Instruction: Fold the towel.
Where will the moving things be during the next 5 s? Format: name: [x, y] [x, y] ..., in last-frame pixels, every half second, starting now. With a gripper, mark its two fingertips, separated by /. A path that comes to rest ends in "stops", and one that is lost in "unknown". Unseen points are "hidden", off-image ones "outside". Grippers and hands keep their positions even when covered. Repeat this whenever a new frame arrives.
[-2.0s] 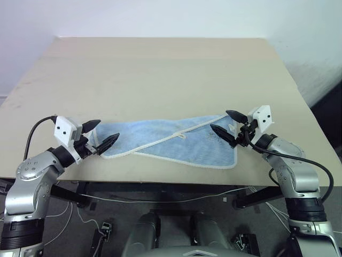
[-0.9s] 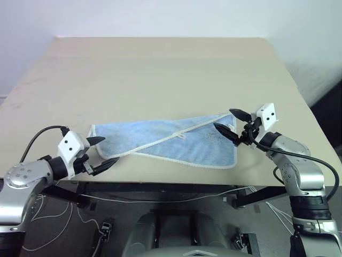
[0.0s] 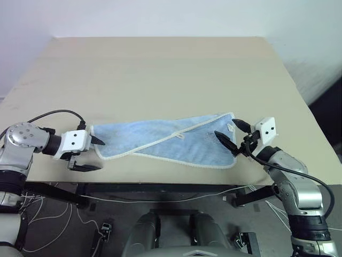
light blue towel with white trim: [170, 141] [170, 141] [172, 140] [172, 140] [172, 140] [172, 130] [172, 106] [172, 81] [173, 73] [172, 96] [170, 118]
left gripper: [105, 144]/[102, 168] [104, 157]/[104, 160] [108, 139]/[108, 141] [107, 138]/[107, 141] [106, 138]/[107, 141] [102, 125]/[103, 128] [94, 94]/[95, 96] [86, 63]/[87, 65] [82, 59]/[84, 61] [84, 85]/[86, 87] [87, 111]/[88, 113]
right gripper: [231, 119]/[214, 131] [236, 119]/[218, 131] [235, 115]/[217, 127] [233, 108]/[219, 123] [231, 100]/[222, 120] [233, 89]/[228, 107] [244, 68]/[241, 80] [256, 47]/[254, 53] [264, 45]/[263, 49] [256, 73]/[255, 77] [248, 101]/[246, 105]

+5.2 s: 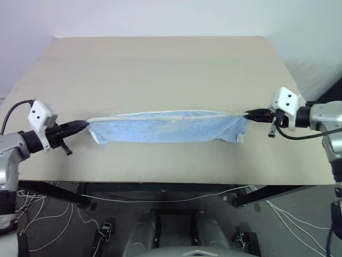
light blue towel with white trim: [169, 127] [170, 126] [171, 126] [172, 126] [172, 126] [172, 126] [172, 126] [182, 126] [194, 127] [186, 126] [180, 127]
left gripper: [88, 122]/[89, 124] [90, 115]/[96, 120] [89, 111]/[101, 122] [90, 108]/[106, 123] [105, 111]/[120, 129] [124, 120]/[136, 139] [125, 122]/[137, 140] [126, 123]/[138, 141] [128, 124]/[140, 142] [131, 126]/[143, 143] [132, 126]/[145, 144]
right gripper: [245, 112]/[243, 116] [245, 99]/[240, 109] [249, 89]/[239, 107] [251, 96]/[238, 110] [238, 123]/[234, 128] [223, 130]/[229, 145] [227, 126]/[230, 140] [244, 133]/[245, 137] [259, 123]/[259, 127] [222, 113]/[222, 115] [199, 126]/[197, 128]

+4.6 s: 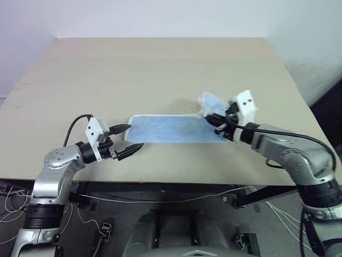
light blue towel with white trim: [182, 126] [180, 127] [179, 127] [179, 127] [179, 127] [180, 128] [183, 128] [183, 128] [161, 126] [156, 124] [163, 124]
left gripper: [131, 126]/[144, 143] [133, 127]/[145, 144] [134, 126]/[147, 144] [131, 127]/[145, 141] [127, 138]/[143, 142] [128, 143]/[138, 137] [132, 140]/[138, 128] [133, 135]/[138, 126] [108, 123]/[112, 119] [130, 122]/[132, 121] [169, 128]/[171, 129]
right gripper: [206, 116]/[205, 118] [197, 128]/[195, 130] [192, 133]/[188, 136] [200, 117]/[191, 125] [197, 117]/[192, 122] [195, 116]/[194, 117] [199, 109]/[198, 111] [200, 109]/[199, 111] [203, 110]/[202, 111] [205, 110]/[204, 111] [207, 111]/[205, 113]

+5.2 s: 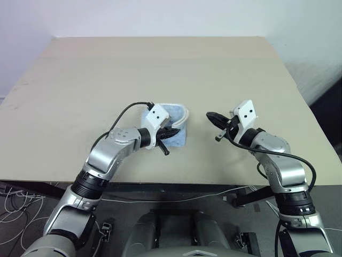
light blue towel with white trim: [164, 125] [164, 125] [164, 125] [162, 128] [161, 127] [161, 127] [157, 127] [157, 126] [231, 100] [266, 122] [266, 123]
left gripper: [178, 129]/[180, 130] [173, 125]/[184, 135] [152, 114]/[154, 116] [151, 125]/[153, 127] [123, 114]/[125, 115] [114, 129]/[115, 131] [118, 130]/[120, 131] [121, 131]/[122, 132] [128, 132]/[130, 134] [146, 130]/[148, 132] [149, 131]/[150, 132]
right gripper: [207, 112]/[206, 114] [207, 110]/[206, 112] [181, 103]/[180, 105] [175, 128]/[174, 130] [193, 118]/[186, 124] [181, 125]/[185, 128] [162, 128]/[170, 132] [166, 128]/[169, 131] [236, 99]/[237, 103] [270, 133]/[270, 137] [275, 127]/[276, 142]

